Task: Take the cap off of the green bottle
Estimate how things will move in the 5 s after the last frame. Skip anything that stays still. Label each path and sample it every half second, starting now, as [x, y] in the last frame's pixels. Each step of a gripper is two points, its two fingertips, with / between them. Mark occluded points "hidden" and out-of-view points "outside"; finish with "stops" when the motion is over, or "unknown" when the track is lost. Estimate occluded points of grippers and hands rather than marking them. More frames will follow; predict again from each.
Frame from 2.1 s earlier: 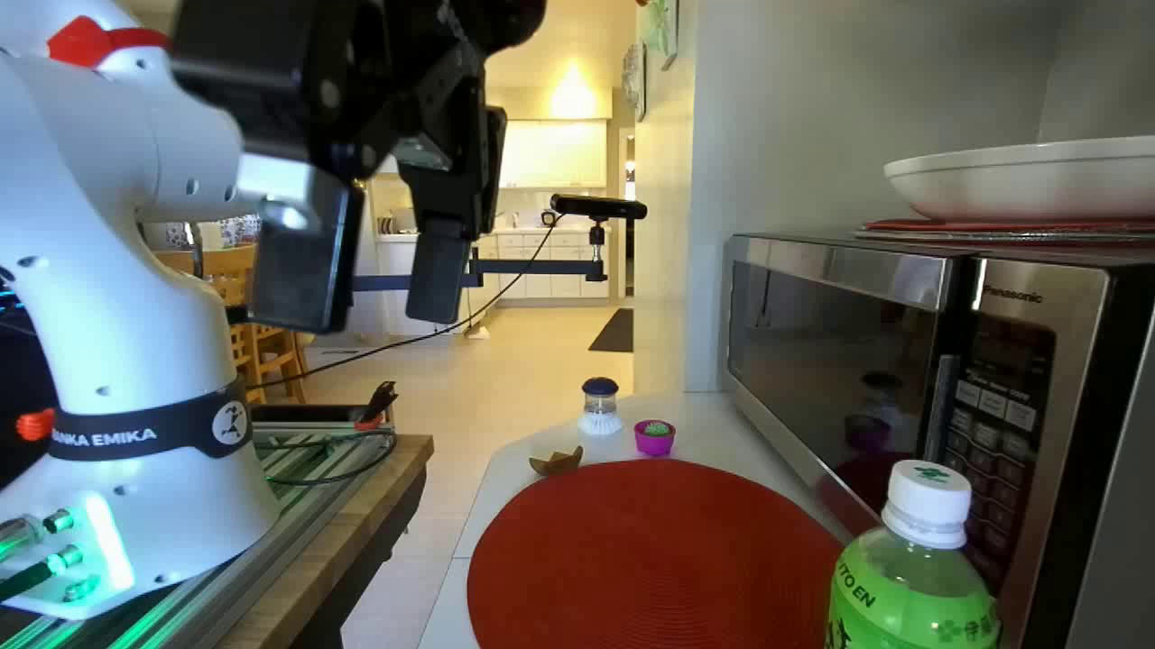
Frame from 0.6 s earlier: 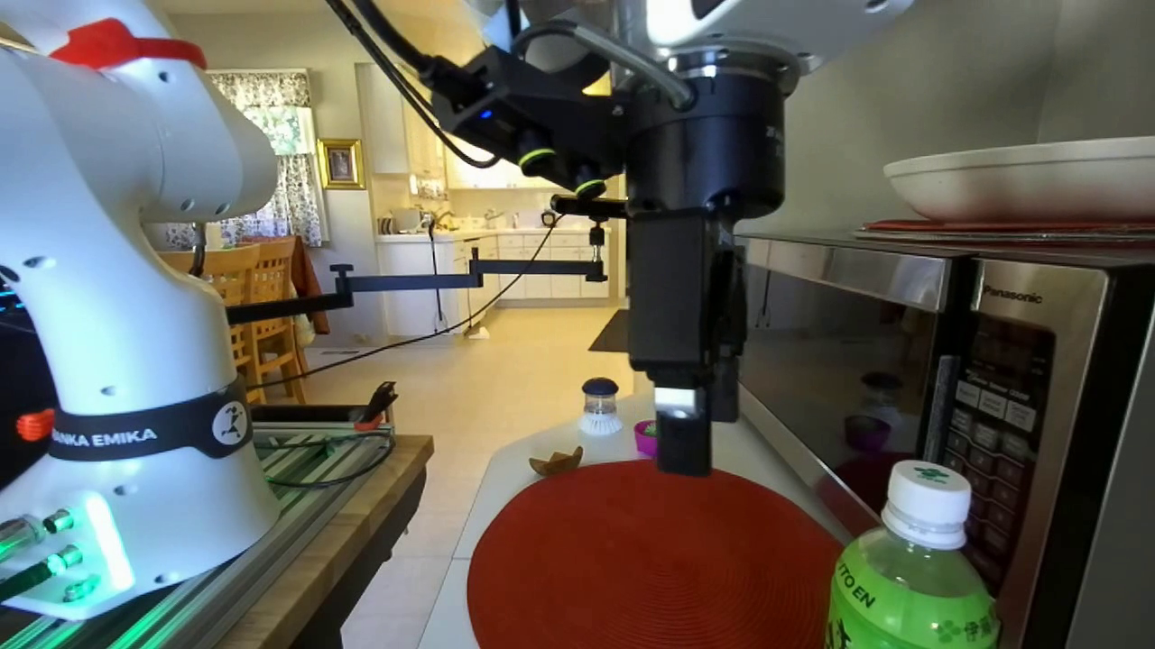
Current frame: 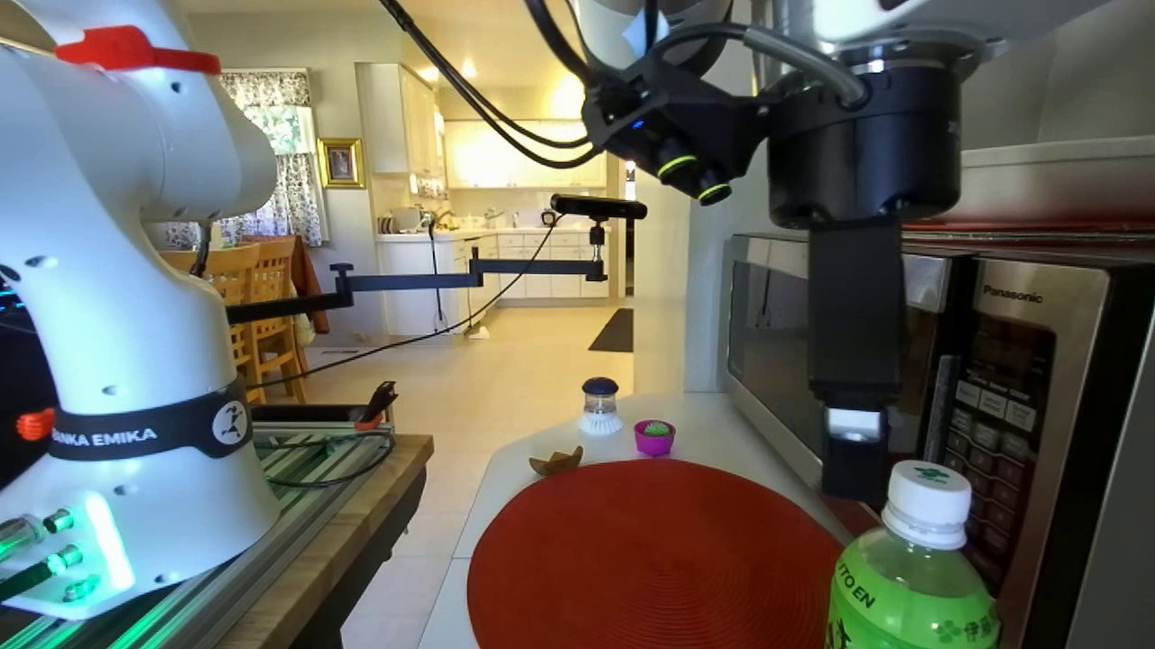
gripper: [859, 496]/[858, 441] [899, 456]/[899, 409] [905, 452]/[904, 406] [914, 459]/[913, 410] [913, 471]/[916, 421] [896, 480]/[906, 427] [908, 486]/[914, 436] [926, 514]/[926, 460] [935, 523]/[932, 471] [934, 520]/[932, 482] [936, 516]/[933, 485]

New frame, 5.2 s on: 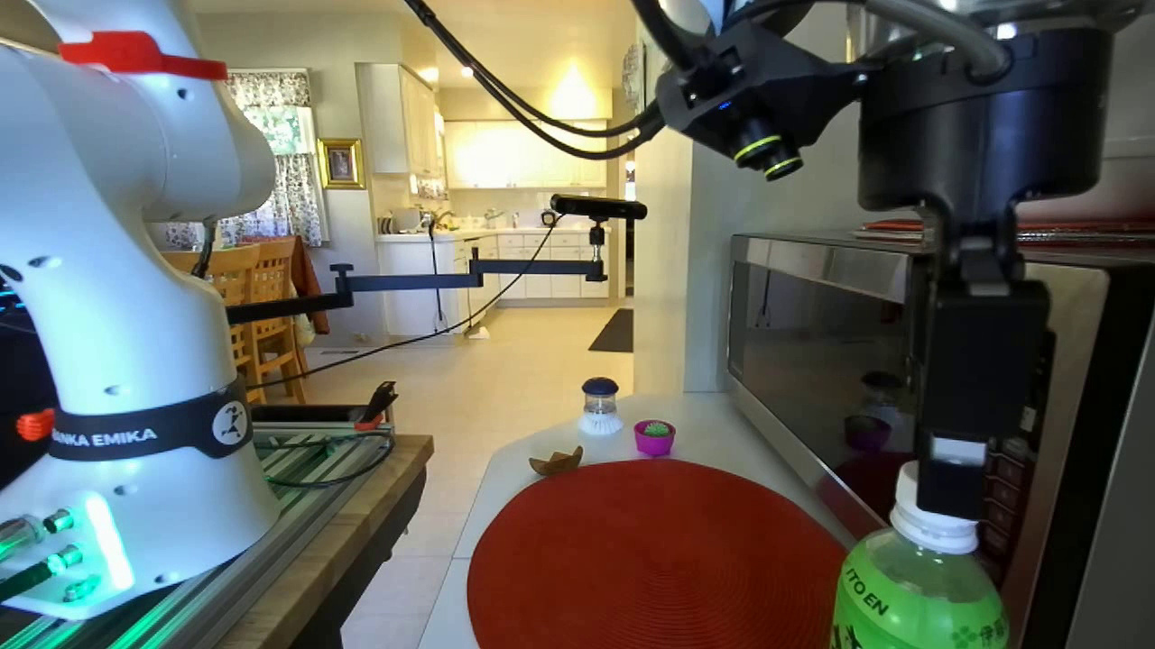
white bottle cap: [937, 489] [930, 469] [918, 456] [903, 444] [880, 429] [847, 416] [844, 390] [836, 392] [823, 411] [808, 415] [797, 407]
green tea bottle: [919, 629] [912, 616] [894, 603] [880, 592] [861, 581] [836, 568] [841, 540] [836, 540] [823, 556] [811, 558] [802, 548]
gripper: [952, 513]/[942, 481] [954, 493]/[925, 459] [943, 476]/[897, 442] [945, 474]/[887, 444] [912, 440]/[853, 421] [874, 423]/[817, 415] [869, 391]/[815, 391] [864, 386]/[811, 389] [843, 416]/[790, 419] [828, 413]/[778, 420] [807, 403]/[768, 418]

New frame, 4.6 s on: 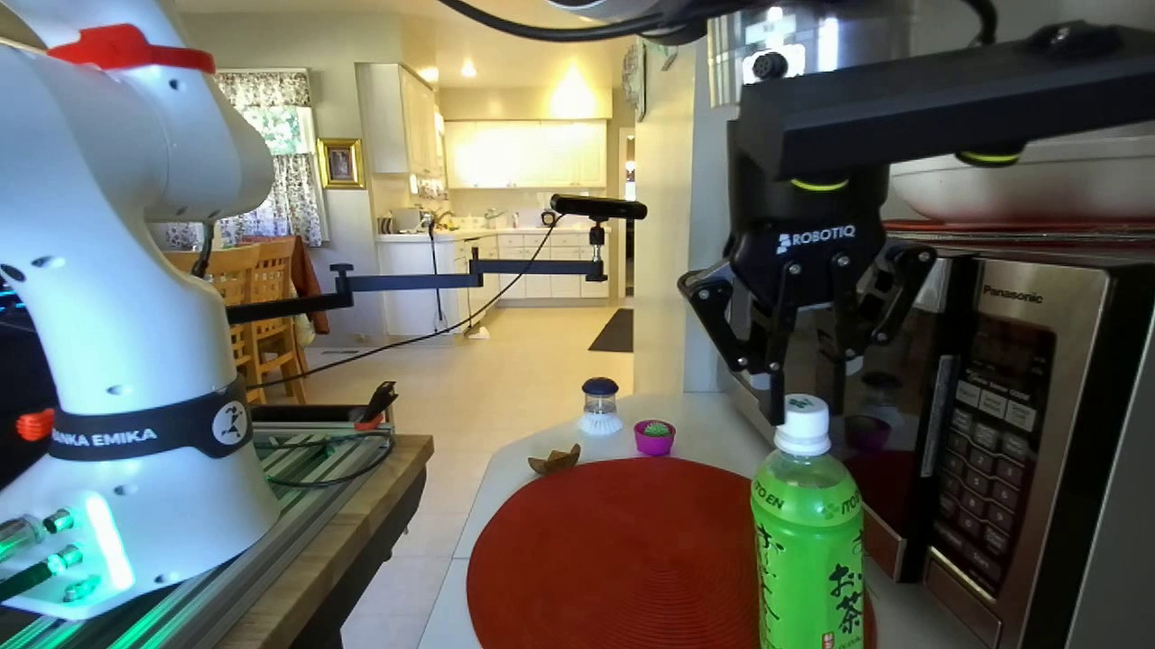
white bottle cap: [805, 415] [795, 404] [809, 378] [835, 362] [851, 376] [867, 390] [876, 430] [876, 488] hidden hidden hidden
green tea bottle: [808, 557] [800, 545] [801, 532] stops
gripper: [822, 412]/[774, 421] [806, 399]/[768, 414] [820, 366]/[788, 384] [852, 350]/[817, 369] [975, 359]/[913, 380] [909, 385]/[838, 393] [915, 417]/[842, 414] [920, 495]/[854, 475] [900, 571]/[854, 534] [894, 647]/[865, 598] outside

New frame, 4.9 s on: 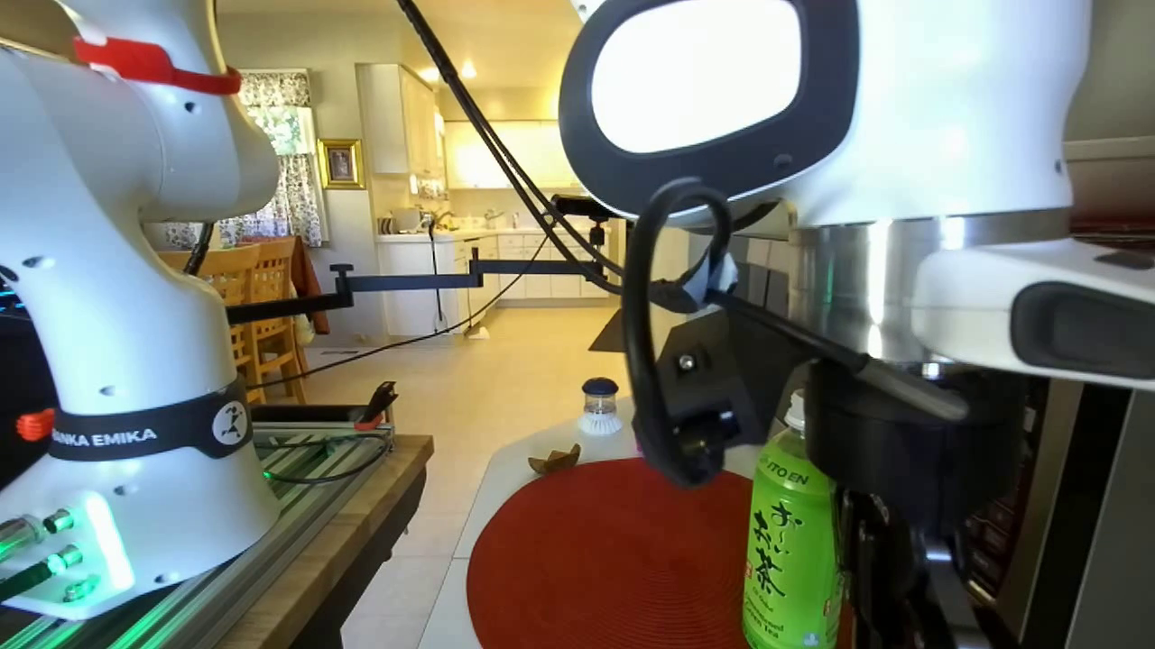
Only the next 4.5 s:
gripper: outside outside outside outside outside outside outside outside/[978, 554] [1018, 471]/[907, 407] [975, 388]/[888, 341]

